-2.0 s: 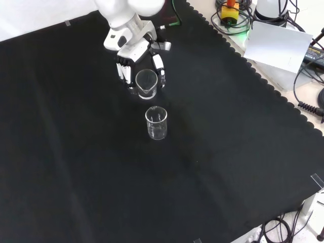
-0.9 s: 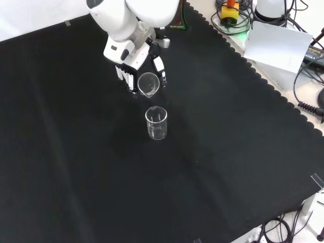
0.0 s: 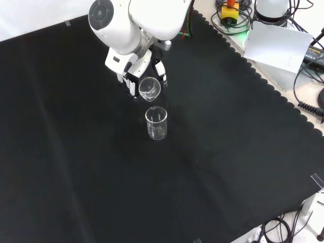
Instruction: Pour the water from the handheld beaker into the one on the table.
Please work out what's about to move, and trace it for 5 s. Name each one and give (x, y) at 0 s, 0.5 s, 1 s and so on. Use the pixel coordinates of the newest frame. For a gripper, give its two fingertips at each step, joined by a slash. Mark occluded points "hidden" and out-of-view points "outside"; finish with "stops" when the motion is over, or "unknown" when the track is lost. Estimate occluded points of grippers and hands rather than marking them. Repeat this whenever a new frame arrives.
clear glass beaker: (149, 88) (150, 87) (152, 87) (153, 87) (155, 89) stops
black and white two-finger gripper: (136, 97)/(165, 86) (136, 97)/(165, 86) (138, 98)/(167, 86) (140, 99)/(168, 85) (143, 101)/(171, 87) (143, 102)/(171, 87) (143, 102)/(171, 88) stops

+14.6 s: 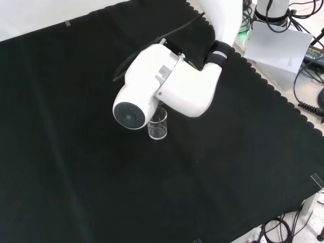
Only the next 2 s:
clear glass beaker: (155, 92) (155, 90) (153, 89) stops

